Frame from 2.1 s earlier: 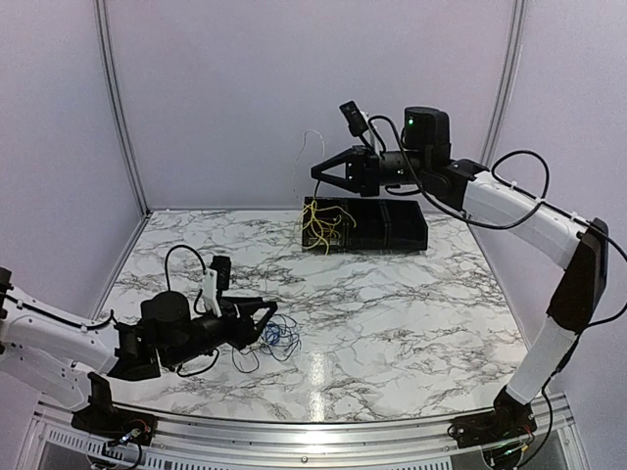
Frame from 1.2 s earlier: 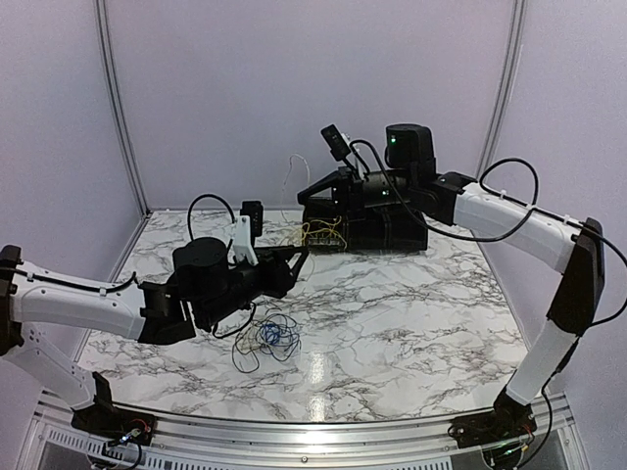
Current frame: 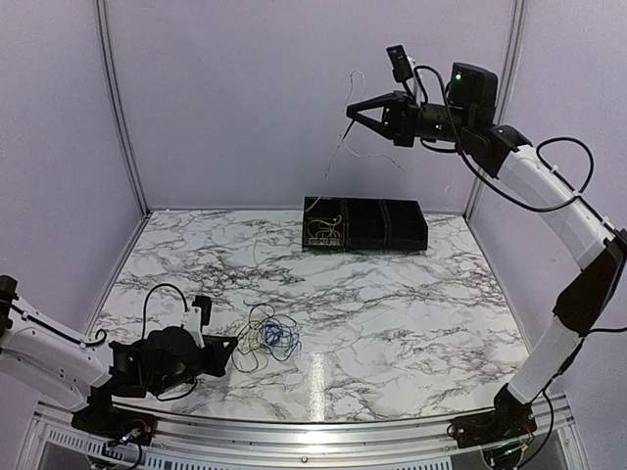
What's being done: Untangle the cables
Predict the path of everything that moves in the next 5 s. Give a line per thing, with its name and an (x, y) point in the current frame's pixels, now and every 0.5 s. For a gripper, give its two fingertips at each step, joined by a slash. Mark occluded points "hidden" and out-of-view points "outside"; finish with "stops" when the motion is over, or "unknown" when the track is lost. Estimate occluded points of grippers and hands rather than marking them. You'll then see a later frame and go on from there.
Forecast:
long yellow cable: (338, 162) (426, 102) (371, 163) (371, 184) (338, 178) (338, 201) (326, 209) (322, 206) (314, 207) (323, 212) (323, 212)
robot's left gripper: (236, 341)/(236, 341) (236, 341)/(241, 342) (238, 326)/(255, 327) (211, 315)/(231, 316) (201, 319)/(222, 320) (202, 323)/(223, 324) (206, 325)/(228, 327) (206, 326)/(228, 327) (207, 327)/(229, 329) (214, 328)/(236, 330) (217, 329)/(239, 331)
robot's right gripper: (348, 112)/(348, 112) (413, 43)/(413, 43) (387, 120)/(387, 120) (368, 139)/(368, 139) (341, 132)/(341, 132) (331, 183)/(331, 183) (311, 195)/(312, 195) (300, 187)/(300, 187) (296, 192)/(296, 192) (322, 206)/(322, 205) (321, 229)/(321, 229)

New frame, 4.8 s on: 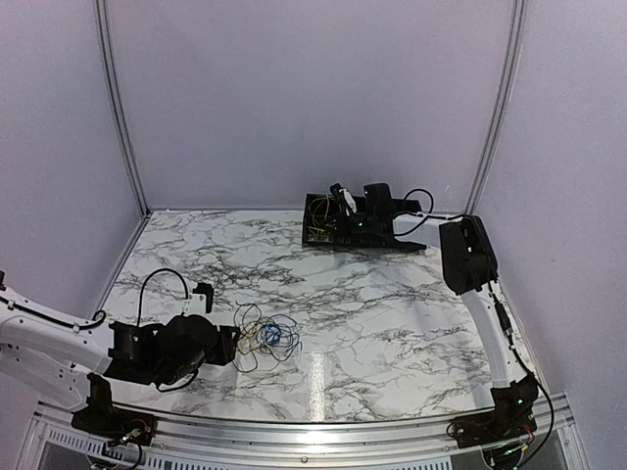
yellow cable: (249, 342) (249, 342) (249, 342) (249, 342) (249, 342) (255, 334) (273, 269) (275, 243) (271, 243) (268, 230) (293, 213)
robot's left gripper: (216, 330)/(239, 331) (217, 330)/(239, 331) (209, 331)/(229, 332) (207, 327)/(231, 326) (229, 335)/(249, 336) (242, 337)/(245, 338) (261, 248)/(261, 248) (258, 245)/(259, 245) (257, 244)/(257, 244) (226, 250)/(227, 250) (199, 268)/(216, 267)
robot's right gripper: (321, 227)/(321, 227) (320, 228)/(324, 227) (327, 197)/(337, 192) (318, 259)/(323, 249) (322, 301)/(322, 287) (321, 296)/(321, 281) (299, 247)/(298, 227) (283, 264)/(277, 241) (275, 264)/(275, 261) (309, 230)/(309, 230) (344, 188)/(344, 188)

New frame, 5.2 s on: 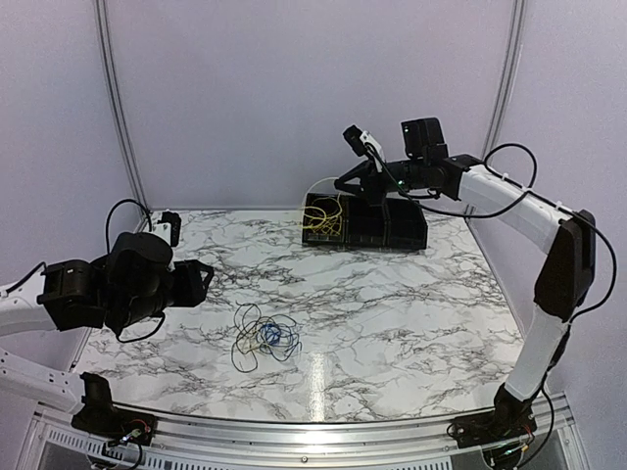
yellow cable: (315, 205) (315, 198) (326, 202) (326, 211) (325, 219) stops
robot's left gripper: (193, 273)/(212, 272) (191, 285)/(214, 284) (198, 291)/(221, 291) (204, 299)/(229, 300) (214, 300)/(238, 303) (234, 323)/(246, 325) (248, 349)/(265, 355) (255, 328)/(268, 335) (256, 332)/(268, 334) (262, 336)/(263, 336) (253, 321)/(255, 322)
robot's right gripper: (337, 185)/(337, 185) (327, 179)/(328, 178) (335, 185)/(336, 185) (338, 193)/(339, 193) (338, 206)/(347, 200) (335, 237)/(339, 230) (324, 289)/(325, 278) (330, 296)/(330, 284) stops

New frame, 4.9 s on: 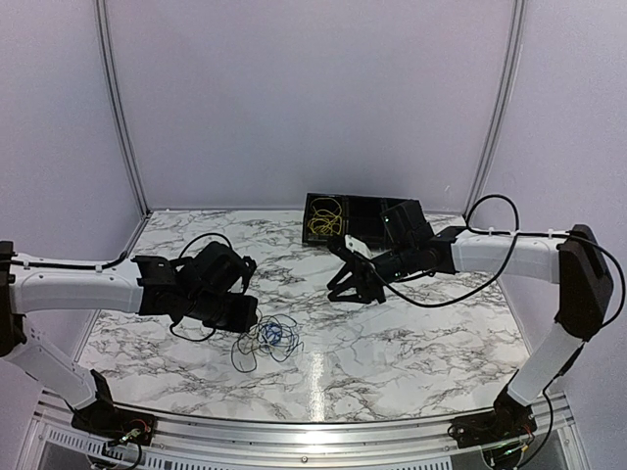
robot's left gripper: (255, 320)/(255, 320) (255, 344)/(263, 347) (259, 344)/(265, 346) (259, 337)/(268, 341) (262, 338)/(262, 338) (254, 293)/(254, 293) (208, 305)/(231, 306) (197, 308)/(220, 308) stops
robot's right gripper: (330, 297)/(330, 287) (330, 298)/(329, 289) (329, 301)/(329, 292) (329, 302)/(329, 292) (329, 303)/(329, 293) (326, 304)/(326, 297) (271, 346)/(271, 336) (259, 339)/(262, 330) (264, 338)/(268, 330) (266, 334)/(271, 326) (265, 334)/(267, 330)

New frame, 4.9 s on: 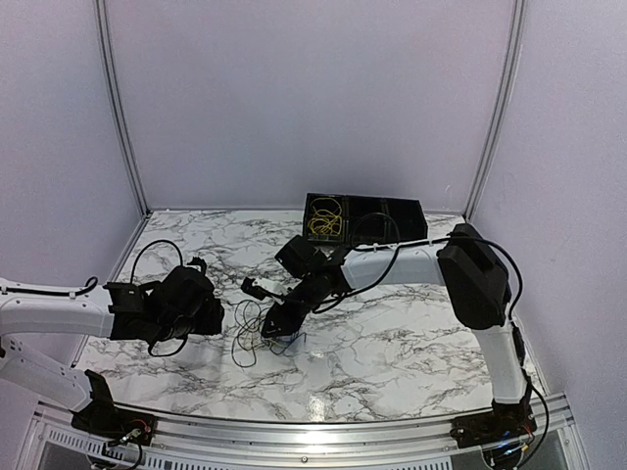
short yellow cable: (255, 335) (254, 318) (245, 288) (265, 214) (296, 163) (311, 183) (325, 202) (326, 208) (325, 218) stops
robot's left gripper: (199, 311)/(222, 312) (217, 308)/(238, 310) (221, 279)/(241, 279) (230, 302)/(247, 301) (237, 302)/(255, 300) (220, 290)/(237, 286) (201, 284)/(219, 278) (202, 287)/(221, 283) (202, 288)/(220, 283) (207, 307)/(227, 304) (247, 321)/(264, 318)
robot's right gripper: (264, 335)/(268, 329) (262, 310)/(262, 310) (250, 271)/(250, 271) (265, 217)/(265, 217) (337, 133)/(337, 133) (341, 168)/(342, 168) (334, 196)/(334, 196) (337, 203)/(337, 203) (333, 204)/(341, 203) (348, 196)/(355, 192) (324, 296)/(327, 287)

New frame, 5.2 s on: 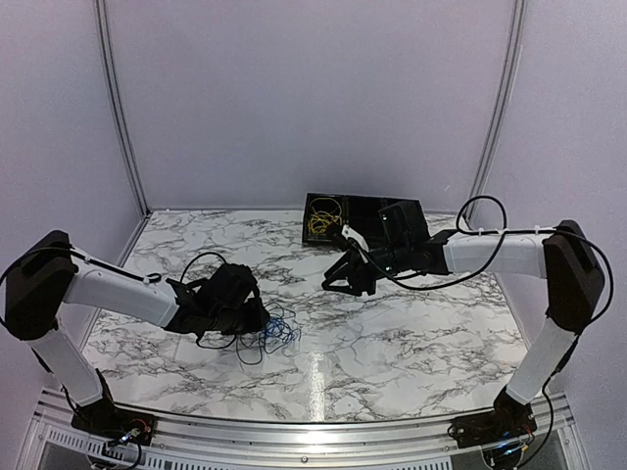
black cable: (258, 319) (258, 318) (258, 318) (258, 318) (265, 296) (285, 266) (297, 276) (298, 278) (326, 274) (298, 216) (306, 230)
robot's left gripper: (259, 319)/(268, 317) (254, 287)/(255, 287) (232, 288)/(249, 285) (242, 320)/(247, 319) (249, 279)/(249, 279) (260, 254)/(260, 254) (275, 254)/(276, 254) (284, 243)/(288, 243) (302, 246)/(303, 246) (287, 297)/(288, 298) (267, 312)/(274, 313)
robot's right gripper: (323, 286)/(326, 277) (324, 285)/(327, 276) (324, 286)/(326, 276) (324, 286)/(326, 276) (323, 277)/(325, 264) (302, 221)/(302, 195) (286, 252)/(286, 250) (291, 244)/(291, 244) (307, 229)/(307, 229) (327, 164)/(327, 164) (340, 146)/(340, 146)

